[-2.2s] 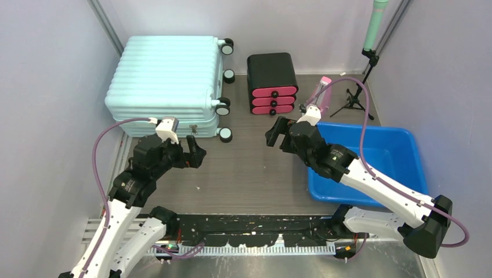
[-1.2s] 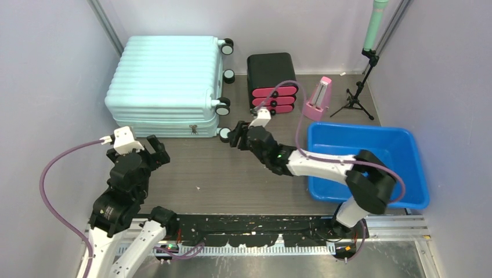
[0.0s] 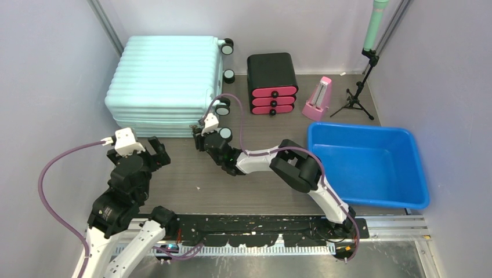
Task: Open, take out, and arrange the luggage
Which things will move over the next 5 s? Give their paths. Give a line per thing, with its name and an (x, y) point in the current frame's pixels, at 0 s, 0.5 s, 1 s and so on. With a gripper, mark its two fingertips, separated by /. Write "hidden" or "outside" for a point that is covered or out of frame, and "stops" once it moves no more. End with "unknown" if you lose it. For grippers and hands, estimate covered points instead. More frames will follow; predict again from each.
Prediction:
robot's left gripper: (138, 151)/(163, 143) (139, 150)/(164, 143) (141, 150)/(167, 143) (155, 150)/(176, 143) (178, 146)/(196, 140) (179, 140)/(194, 134) (170, 119)/(186, 111) (167, 134)/(184, 127) (167, 139)/(185, 133) (167, 142)/(186, 136) (167, 142)/(186, 137)
robot's right gripper: (193, 134)/(199, 132) (192, 132)/(196, 131) (195, 132)/(195, 132) (204, 135)/(205, 135) (212, 140)/(212, 140) (217, 141)/(220, 140) (202, 129)/(214, 125) (200, 127)/(211, 124) (200, 134)/(212, 130) (200, 132)/(211, 129) (206, 129)/(206, 129)

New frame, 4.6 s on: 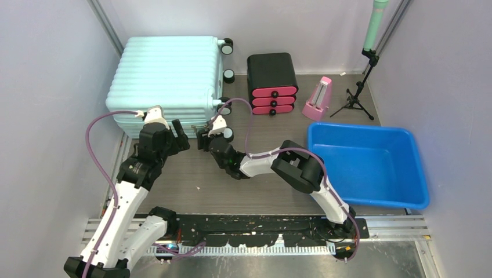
robot's left gripper: (167, 142)/(186, 136) (168, 143)/(187, 138) (181, 142)/(198, 138) (190, 135)/(204, 131) (189, 136)/(201, 131) (195, 94)/(212, 103) (226, 91)/(230, 114) (229, 90)/(230, 111) (231, 99)/(230, 113) (231, 103)/(231, 113) (227, 114)/(228, 125)
robot's right gripper: (198, 132)/(209, 129) (207, 130)/(207, 130) (213, 130)/(213, 130) (215, 131)/(215, 131) (215, 130)/(215, 130) (215, 132)/(215, 132) (215, 131)/(215, 131) (215, 131)/(215, 131) (215, 131)/(215, 131) (217, 133)/(217, 133) (222, 138)/(222, 138)

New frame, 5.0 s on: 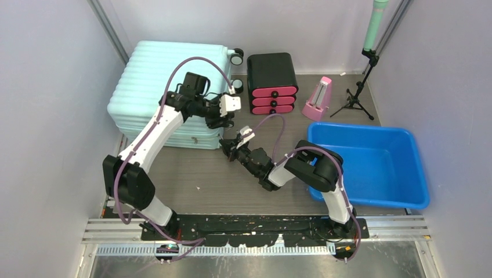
light blue hard-shell suitcase: (172, 94) (174, 99) (173, 104) (171, 107) (171, 108) (171, 108) (171, 108) (171, 108) (171, 108) (171, 110) (181, 111)
robot's left gripper: (227, 113)/(228, 124) (224, 124)/(226, 136) (213, 136)/(217, 149) (195, 146)/(202, 159) (166, 153)/(181, 150) (173, 166)/(187, 150) (192, 165)/(208, 145) (193, 167)/(206, 146) (198, 158)/(203, 150) (195, 161)/(202, 151) (193, 166)/(202, 157)

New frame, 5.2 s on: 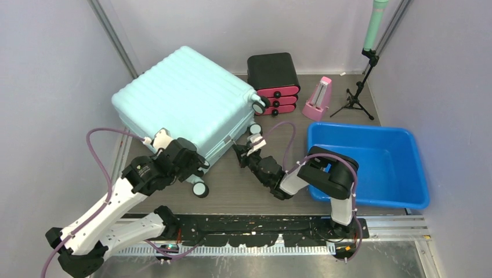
robot's left gripper: (193, 168)/(202, 159) (177, 170)/(188, 163) (160, 171)/(172, 164) (152, 169)/(164, 162) (135, 167)/(148, 160) (127, 158)/(141, 154) (129, 140)/(156, 129) (185, 136)/(211, 133) (216, 129)/(239, 126) (224, 133)/(245, 127) (230, 136)/(249, 132)
robot's right gripper: (235, 143)/(235, 143) (253, 141)/(253, 141) (258, 143)/(258, 143) (255, 145)/(255, 145) (250, 145)/(250, 145) (243, 142)/(243, 142) stops

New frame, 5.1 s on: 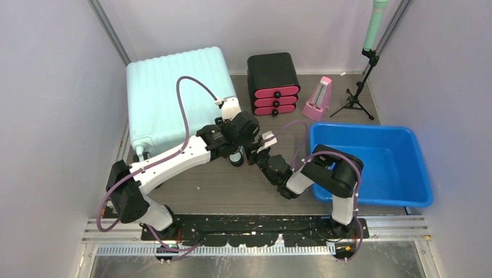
light blue hard-shell suitcase: (184, 107) (181, 109) (175, 113) (172, 119) (171, 123) (173, 124) (177, 125) (179, 125) (181, 126) (184, 127) (187, 122)
robot's left gripper: (232, 135)/(247, 132) (230, 135)/(241, 133) (212, 150)/(224, 151) (198, 165)/(209, 167) (187, 172)/(198, 175) (163, 169)/(186, 168) (144, 156)/(171, 148) (135, 142)/(159, 125) (121, 163)/(135, 139) (122, 144)/(134, 121) (117, 127)/(129, 107)
robot's right gripper: (243, 142)/(243, 142) (242, 143)/(242, 143) (234, 147)/(234, 147) (232, 136)/(232, 136) (238, 121)/(238, 121) (242, 127)/(242, 127) (244, 130)/(244, 130) (245, 132)/(245, 132) (245, 134)/(245, 134) (245, 139)/(245, 139) (238, 145)/(238, 145)

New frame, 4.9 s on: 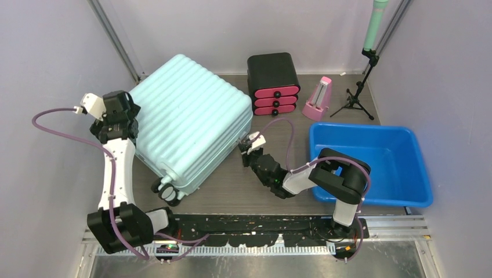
light blue hard-shell suitcase: (187, 124) (186, 113) (183, 111) (183, 111) (183, 111) (183, 111) (182, 112) (182, 113) (183, 112) (189, 112) (190, 113)
robot's left gripper: (117, 130)/(129, 109) (123, 99)/(137, 81) (128, 117)/(149, 100) (107, 174)/(114, 146) (126, 181)/(120, 154) (137, 179)/(132, 157) (131, 169)/(128, 158) (127, 169)/(126, 157) (118, 163)/(120, 150) (109, 147)/(115, 135) (106, 144)/(114, 133)
robot's right gripper: (240, 144)/(240, 144) (228, 151)/(228, 151) (226, 151)/(226, 151) (225, 150)/(225, 150) (226, 150)/(226, 150) (225, 151)/(225, 151) (230, 151)/(230, 151) (250, 140)/(250, 140) (250, 141)/(250, 141) (251, 156)/(251, 156) (254, 144)/(254, 144)

